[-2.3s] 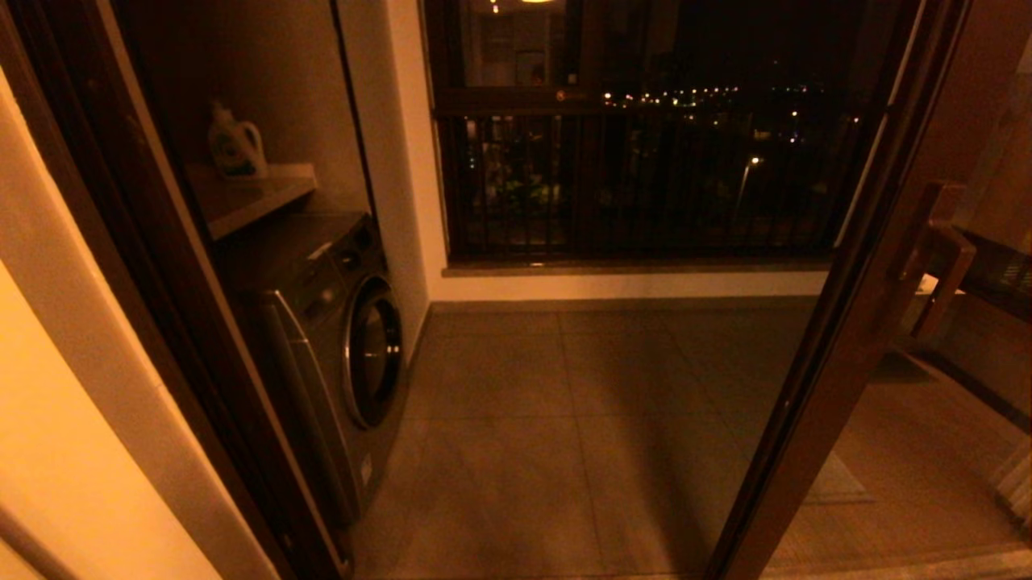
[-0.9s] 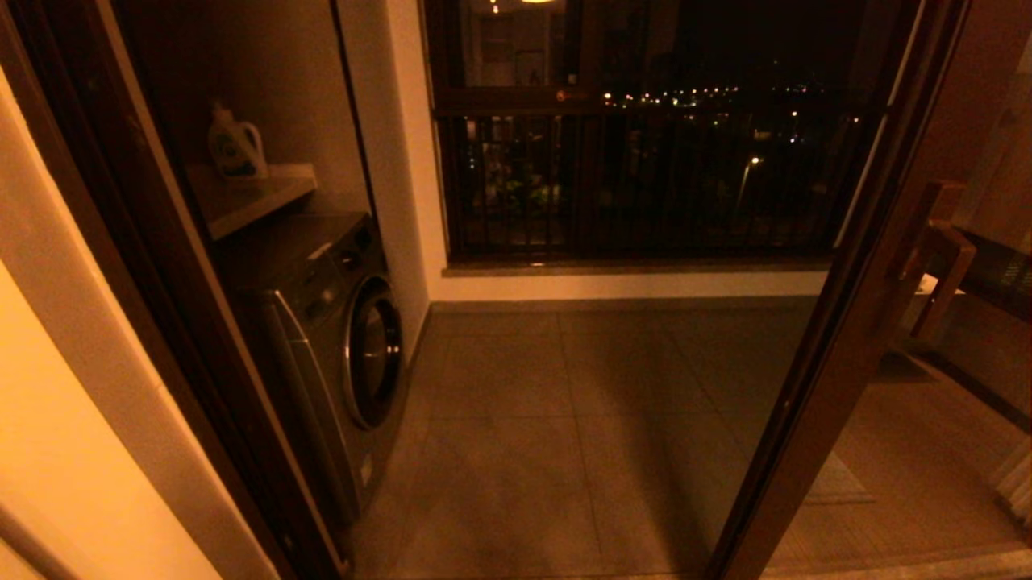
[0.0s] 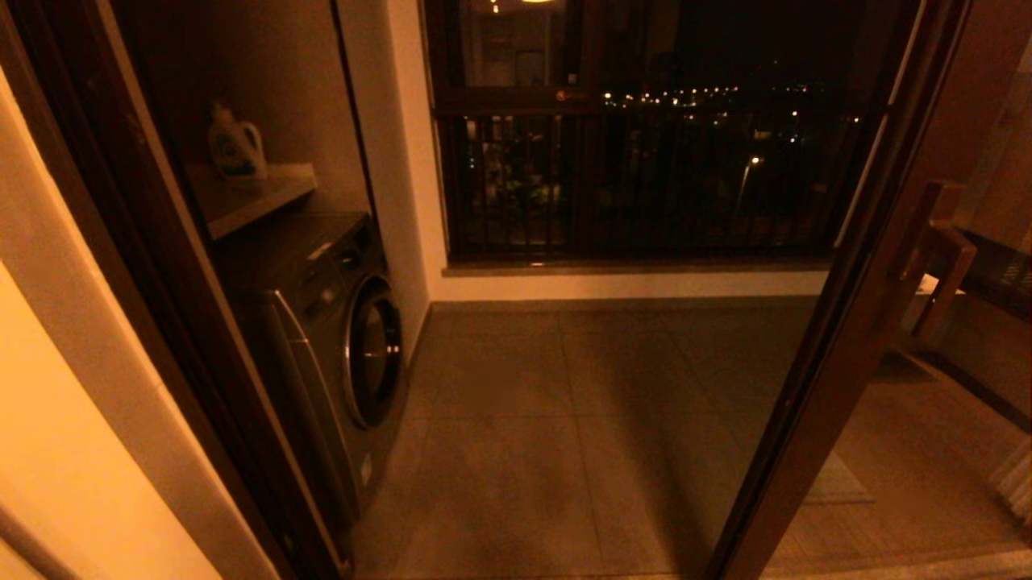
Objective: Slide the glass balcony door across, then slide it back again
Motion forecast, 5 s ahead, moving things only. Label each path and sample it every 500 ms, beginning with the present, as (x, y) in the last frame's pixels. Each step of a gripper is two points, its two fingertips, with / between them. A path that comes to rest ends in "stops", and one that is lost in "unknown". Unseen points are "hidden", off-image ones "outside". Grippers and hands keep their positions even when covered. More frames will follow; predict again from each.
sliding glass door: (919, 330) (919, 330) (919, 330) (919, 330) (919, 330) (919, 330) (919, 330) (917, 329) (910, 327) (898, 324) (886, 320)
robot's right gripper: outside outside outside outside (1015, 251)/(1018, 251) (952, 249)/(955, 249) (945, 244)/(948, 245) (923, 238)/(926, 238) (895, 240)/(898, 240) (869, 237)/(872, 237) (827, 241)/(829, 241)

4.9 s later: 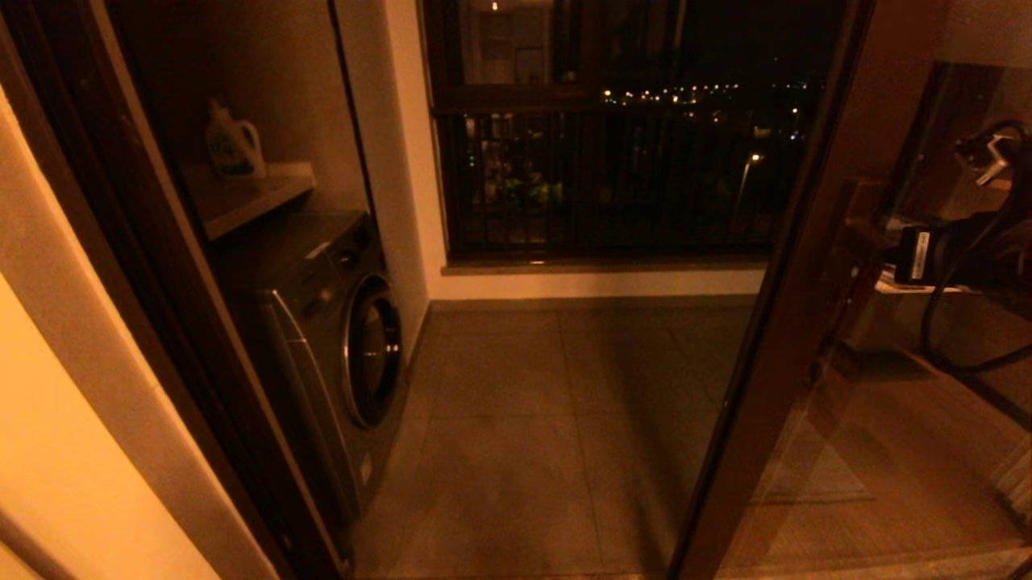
sliding glass door: (888, 321) (870, 314) (856, 311) (845, 307) (834, 303) (813, 298) (795, 294) (784, 291) (772, 289) (754, 286) (733, 282)
robot's right gripper: (832, 242)/(835, 242) (793, 238)/(796, 238) (757, 238)/(760, 238) (721, 241)/(723, 240) (680, 243)/(683, 242) (636, 240)/(639, 240) (602, 238)/(604, 237) (563, 241)/(565, 241) (534, 248)/(536, 247) (493, 246)/(496, 246) (443, 256)/(446, 255)

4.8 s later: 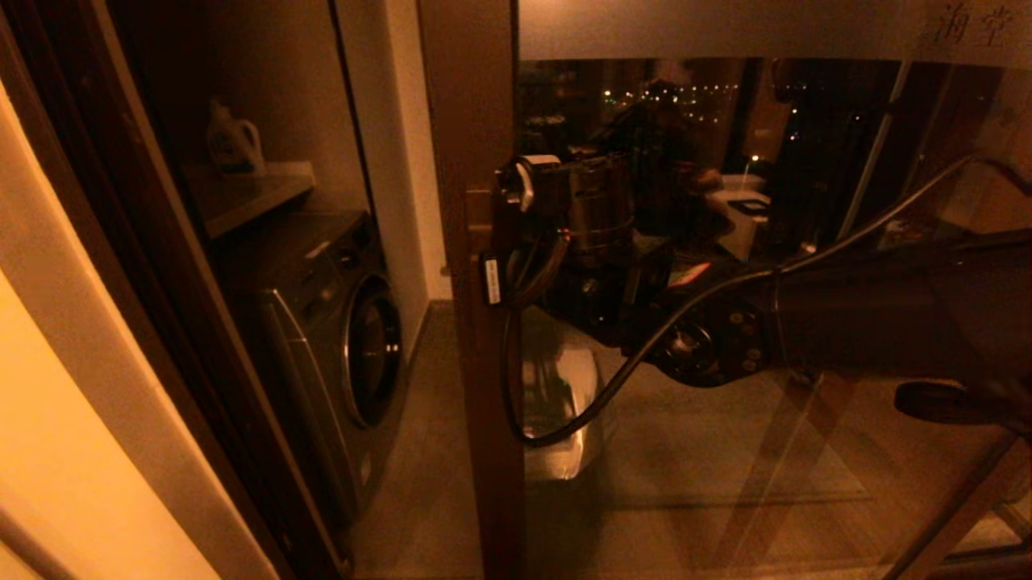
sliding glass door: (740, 284) (722, 281) (712, 279) stops
robot's left gripper: outside outside outside outside outside outside outside outside (45, 399)/(49, 400) (210, 272)/(213, 273) (350, 273)/(353, 274)
robot's right gripper: (462, 250)/(465, 250) (441, 256)/(444, 255) (535, 259)/(538, 258) (929, 260)/(933, 260) outside outside outside stops

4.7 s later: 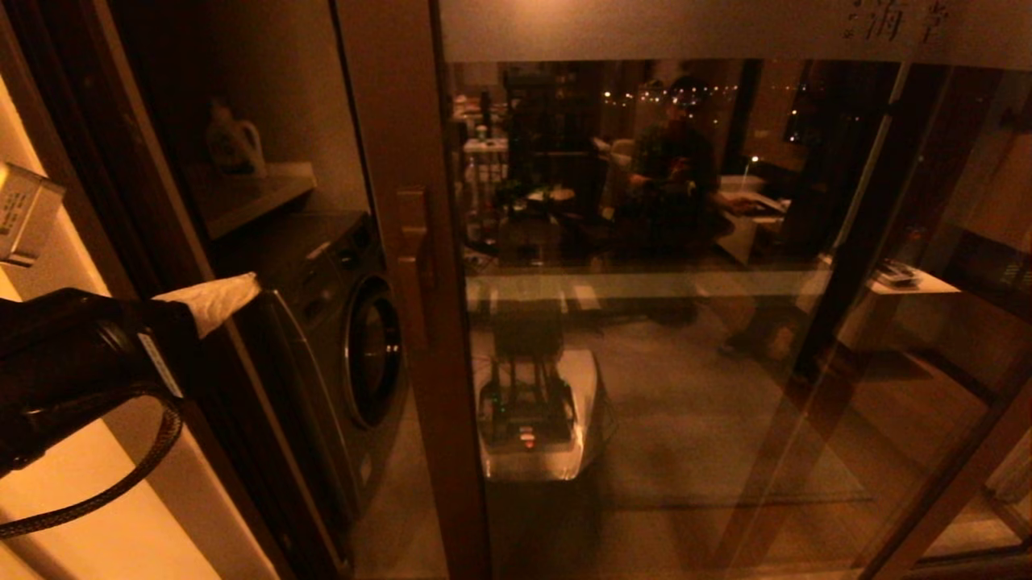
sliding glass door: (709, 279) (709, 279) (709, 279) (709, 279) (709, 279) (707, 279) (703, 278) (686, 275) (658, 271) (636, 267) (615, 264)
robot's left gripper: (275, 262)/(278, 262) (403, 277)/(406, 278) (463, 262)/(466, 263) (485, 256)/(488, 257) (462, 253)/(465, 253) (436, 253)/(439, 253) (417, 253)/(420, 254) (388, 252)/(391, 252) (363, 242)/(365, 242) (325, 242)/(328, 242) (284, 242)/(286, 242)

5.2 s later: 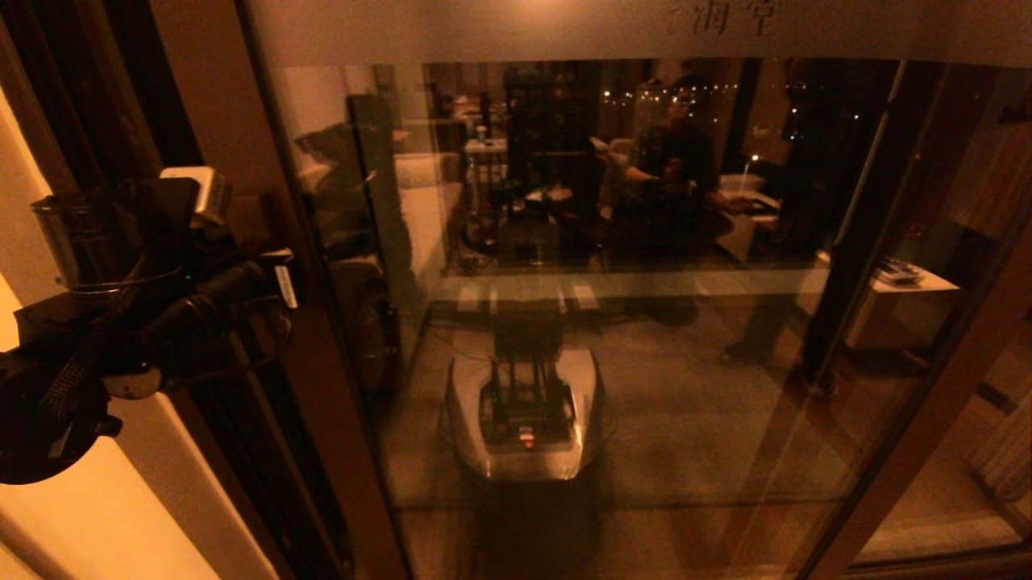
sliding glass door: (606, 263) (584, 259) (566, 258) (548, 256) (518, 255) (509, 255) stops
robot's left gripper: (270, 241)/(273, 241) (256, 240)/(259, 239) (225, 245)/(228, 245) (197, 246)/(200, 246) (191, 249)/(194, 248) (173, 243)/(176, 243) (95, 252)/(99, 252) (26, 322)/(29, 322) (59, 333)/(62, 333) (101, 324)/(104, 324) (108, 317)/(111, 317)

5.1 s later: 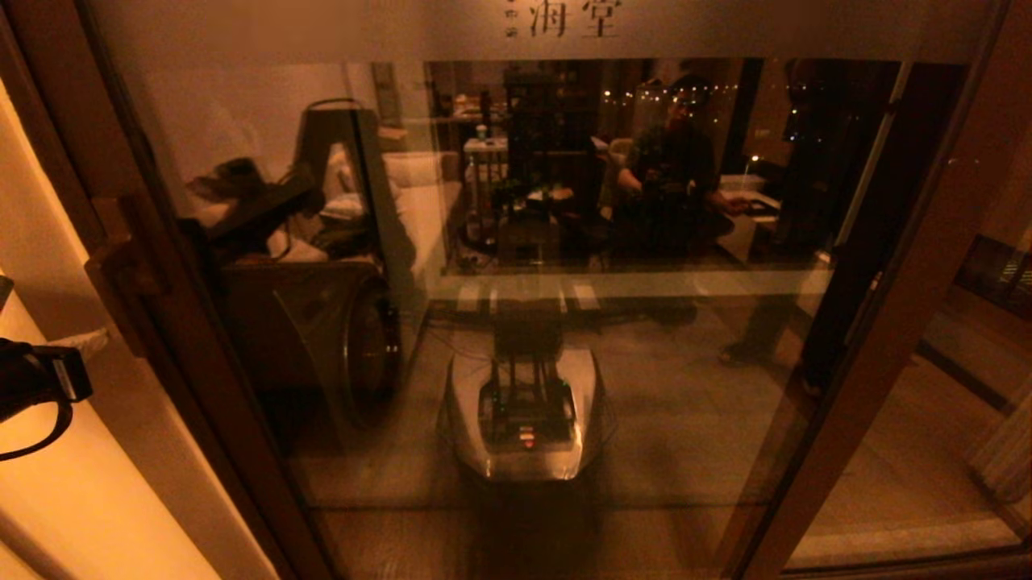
robot's left gripper: (114, 321)/(117, 321) (147, 319)/(149, 319) (160, 307)/(163, 307) (175, 291)/(178, 291) (174, 284)/(176, 284) (186, 271)/(188, 272) (178, 255)/(181, 255) (173, 285)/(176, 285) (120, 273)/(123, 273) (65, 177)/(68, 177) (148, 160)/(151, 160)

